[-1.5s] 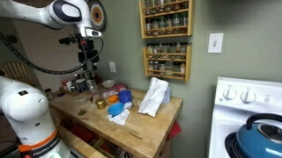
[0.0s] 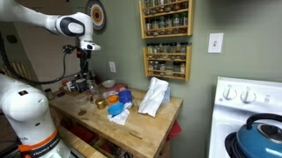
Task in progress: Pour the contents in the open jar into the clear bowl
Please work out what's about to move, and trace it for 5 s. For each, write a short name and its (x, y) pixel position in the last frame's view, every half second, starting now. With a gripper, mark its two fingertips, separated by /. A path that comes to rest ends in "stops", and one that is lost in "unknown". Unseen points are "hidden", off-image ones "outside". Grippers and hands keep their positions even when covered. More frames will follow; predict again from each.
gripper: (85, 79)/(83, 74) (85, 81)/(84, 75) (86, 83)/(88, 77) (86, 83)/(88, 77) (90, 87)/(94, 81) (91, 91)/(96, 85) (91, 93)/(97, 87) (90, 94)/(97, 88) (87, 93)/(95, 88) (87, 93)/(93, 88) (86, 90)/(91, 86)

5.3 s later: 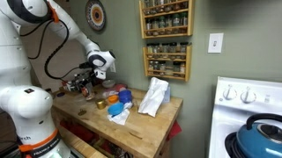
open clear jar: (88, 90) (81, 87) (78, 87) (75, 88) (79, 87) (82, 87) (83, 87) (84, 87) stops
gripper: (82, 88)/(87, 84) (75, 83)/(81, 81) (73, 82)/(78, 79) (68, 86)/(74, 84) (71, 87)/(78, 84) (74, 88)/(82, 85) (76, 89)/(83, 85) (77, 89)/(84, 85) (78, 90)/(84, 85) (80, 89)/(86, 84) (80, 90)/(87, 85)

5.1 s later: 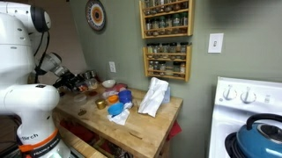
gripper: (80, 90)/(87, 85) (80, 89)/(87, 84) (79, 88)/(86, 84) (79, 88)/(86, 84) (79, 88)/(86, 83) (79, 88)/(85, 83) (80, 87)/(86, 82) (82, 88)/(87, 83) (85, 87)/(90, 83) stops

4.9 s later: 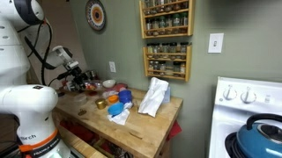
gripper: (86, 87)/(90, 84) (85, 87)/(88, 83) (84, 87)/(88, 83) (85, 85)/(90, 81) (84, 85)/(90, 82) (84, 83)/(90, 80) (85, 86)/(91, 83) (88, 88)/(95, 84) (89, 87)/(96, 83) (91, 82)/(98, 77) (91, 76)/(96, 71)

